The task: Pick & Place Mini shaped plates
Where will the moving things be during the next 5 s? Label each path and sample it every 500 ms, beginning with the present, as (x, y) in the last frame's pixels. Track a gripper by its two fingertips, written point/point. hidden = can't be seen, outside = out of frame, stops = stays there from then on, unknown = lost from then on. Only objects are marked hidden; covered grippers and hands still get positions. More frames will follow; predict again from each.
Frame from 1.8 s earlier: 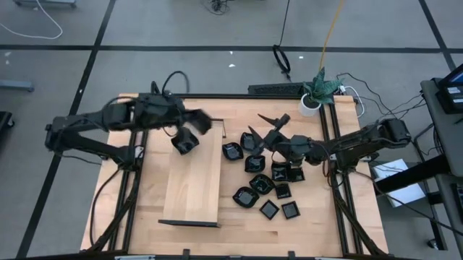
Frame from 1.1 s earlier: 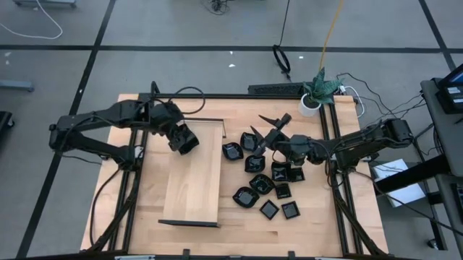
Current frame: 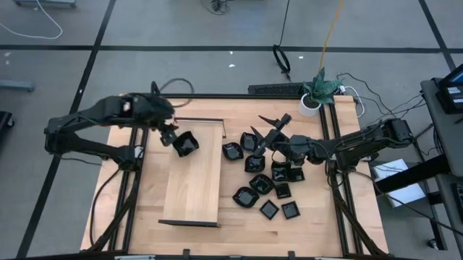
black flared square bowl: (281, 171) (281, 171) (281, 171) (281, 171) (281, 171) (280, 171) (279, 172) (278, 172) (269, 167) (251, 141) (246, 120)
robot's left gripper: (173, 117)/(178, 126) (163, 107)/(168, 117) (174, 114)/(177, 125) (175, 115)/(179, 126) (176, 116)/(179, 127) (176, 116)/(179, 127) (176, 116)/(179, 127) (176, 116)/(179, 127) (176, 116)/(179, 127) (186, 122)/(187, 134) (222, 122)/(225, 135)
robot's right gripper: (251, 125)/(259, 116) (252, 126)/(259, 117) (260, 141)/(267, 131) (272, 164)/(275, 154) (278, 170)/(280, 161) (278, 166)/(280, 160) (280, 167)/(281, 162) (280, 166)/(280, 164) (273, 163)/(273, 163) (258, 131)/(258, 131) (253, 116)/(253, 116)

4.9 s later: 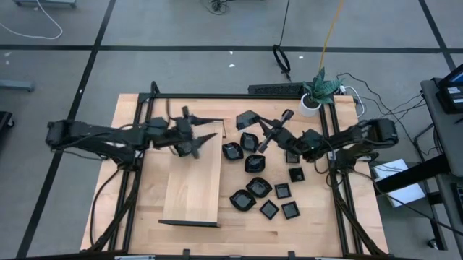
black flared square bowl: (247, 120) (242, 120) (238, 120) (219, 126) (191, 137) (186, 141) (183, 145) stops
robot's left gripper: (215, 121)/(218, 133) (235, 118)/(240, 130) (232, 112)/(234, 115) (217, 107)/(218, 107) (185, 128)/(185, 128) (180, 133)/(180, 134) (181, 132)/(183, 136) (185, 125)/(188, 135) (178, 117)/(182, 127) (176, 125)/(178, 133) (171, 129)/(172, 137)
robot's right gripper: (256, 116)/(256, 116) (252, 115)/(252, 115) (249, 120)/(249, 120) (245, 141)/(250, 128) (252, 142)/(258, 130) (252, 142)/(258, 131) (252, 142)/(258, 131) (252, 142)/(258, 131) (252, 143)/(258, 131) (252, 148)/(257, 136) (265, 158)/(270, 145)

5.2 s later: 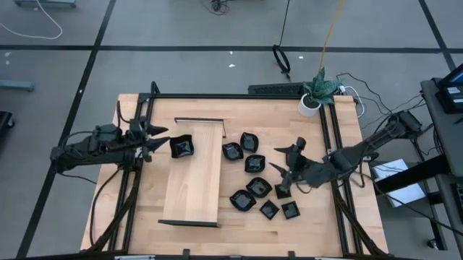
small black square dish: (292, 157) hidden hidden (292, 158) (292, 158) (292, 159) (291, 157) (283, 146) (271, 121) (258, 124) (245, 127)
robot's left gripper: (169, 129)/(170, 137) (171, 128)/(173, 137) (173, 124)/(176, 134) (173, 124)/(176, 133) (173, 124)/(176, 133) (173, 124)/(176, 133) (173, 124)/(176, 133) (173, 124)/(176, 133) (173, 123)/(175, 132) (187, 121)/(190, 131) (211, 111)/(215, 120)
robot's right gripper: (270, 162)/(275, 150) (284, 161)/(289, 154) (284, 159)/(291, 155) (298, 156)/(306, 153) (296, 158)/(305, 156) (297, 156)/(302, 155) (298, 156)/(299, 156) (289, 140)/(289, 140) (274, 119)/(274, 119) (264, 112)/(264, 112) (246, 121)/(246, 121)

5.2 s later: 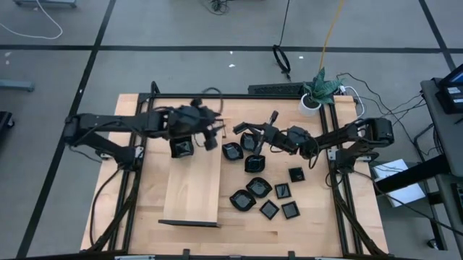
small black square dish: (240, 128) (241, 127) (241, 127) (241, 127) (236, 125) (216, 131) (210, 137) (208, 140) stops
robot's left gripper: (222, 115)/(225, 125) (234, 120)/(238, 130) (237, 122)/(241, 132) (236, 117)/(239, 123) (233, 118)/(233, 118) (208, 123)/(208, 124) (209, 133)/(209, 134) (204, 129)/(206, 133) (198, 114)/(203, 123) (188, 128)/(191, 138) (183, 133)/(185, 143)
robot's right gripper: (245, 123)/(245, 123) (245, 123)/(245, 123) (245, 124)/(245, 124) (244, 125)/(244, 125) (243, 130)/(244, 127) (241, 136)/(246, 125) (241, 136)/(246, 125) (241, 136)/(246, 125) (241, 136)/(245, 126) (257, 159)/(259, 149) (289, 170)/(291, 161)

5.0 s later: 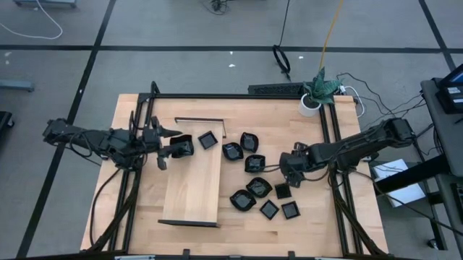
small black square dish: (296, 174) hidden hidden (296, 174) (280, 165) (268, 155) (258, 146) (249, 139) (247, 142) (218, 134) (198, 127)
robot's left gripper: (183, 133)/(185, 143) (184, 134)/(186, 144) (184, 134)/(186, 144) (184, 134)/(186, 144) (184, 134)/(186, 144) (196, 136)/(198, 146) (228, 134)/(232, 147) (241, 129)/(246, 141) (243, 135)/(244, 136) (202, 111)/(202, 112) (194, 127)/(194, 127)
robot's right gripper: (289, 170)/(291, 161) (293, 171)/(296, 162) (294, 172)/(295, 164) (294, 172)/(295, 171) (286, 167)/(286, 167) (263, 135)/(263, 135) (255, 134)/(255, 134) (254, 136)/(254, 136) (252, 144)/(252, 142) (250, 149)/(256, 137) (251, 148)/(256, 136)

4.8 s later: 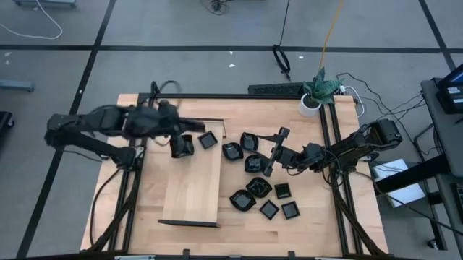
small black square dish: (197, 126) (200, 129) (203, 131) (206, 135) (207, 139) (207, 144) (208, 145) stops
robot's left gripper: (196, 123)/(196, 123) (204, 138)/(204, 138) (206, 137)/(206, 138) (201, 129)/(202, 129) (202, 134)/(202, 134) (203, 140)/(203, 140) (202, 141)/(203, 143) (202, 139)/(204, 144) (202, 137)/(204, 144) (208, 142)/(209, 149) (209, 149)/(210, 154)

